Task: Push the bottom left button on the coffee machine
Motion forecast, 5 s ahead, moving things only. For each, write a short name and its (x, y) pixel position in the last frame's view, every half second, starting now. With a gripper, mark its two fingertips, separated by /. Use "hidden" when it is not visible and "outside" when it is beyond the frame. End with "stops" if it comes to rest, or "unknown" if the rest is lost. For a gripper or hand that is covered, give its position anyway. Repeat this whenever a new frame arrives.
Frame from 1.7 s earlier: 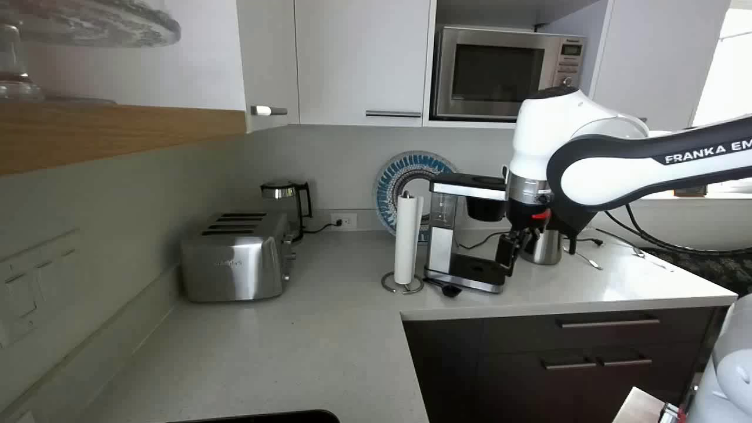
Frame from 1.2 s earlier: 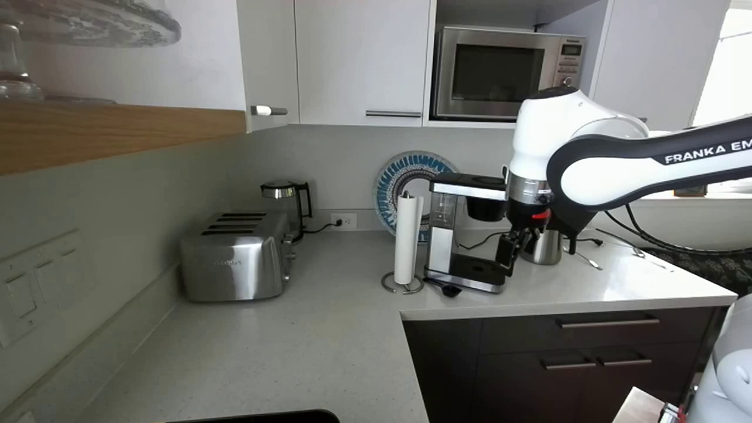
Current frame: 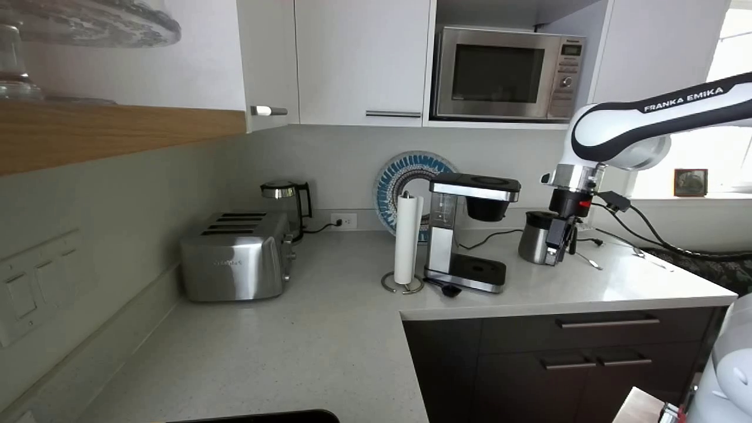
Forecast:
gripper: (557, 261)/(550, 266) (566, 277)/(566, 270) (566, 283)/(565, 269) (561, 281)/(559, 267) (542, 280)/(536, 266) (528, 282)/(525, 278) (522, 284)/(521, 283) (515, 284)/(515, 284) stops

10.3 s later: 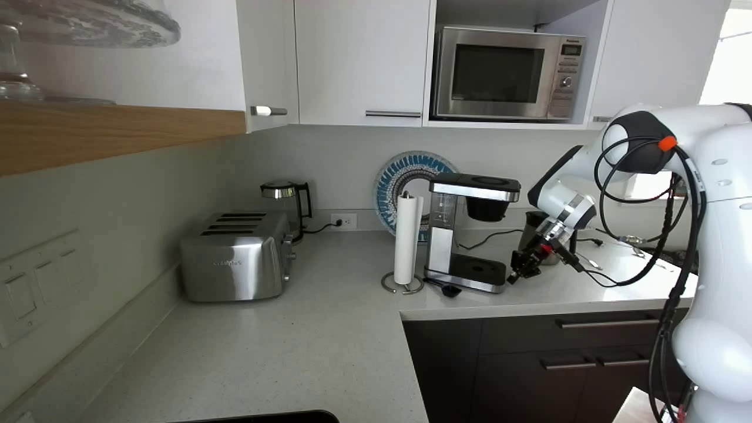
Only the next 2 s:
gripper: (511, 284)/(510, 284) (531, 275)/(530, 274) (564, 254)/(551, 251) (582, 239)/(562, 239) (580, 234)/(560, 238)

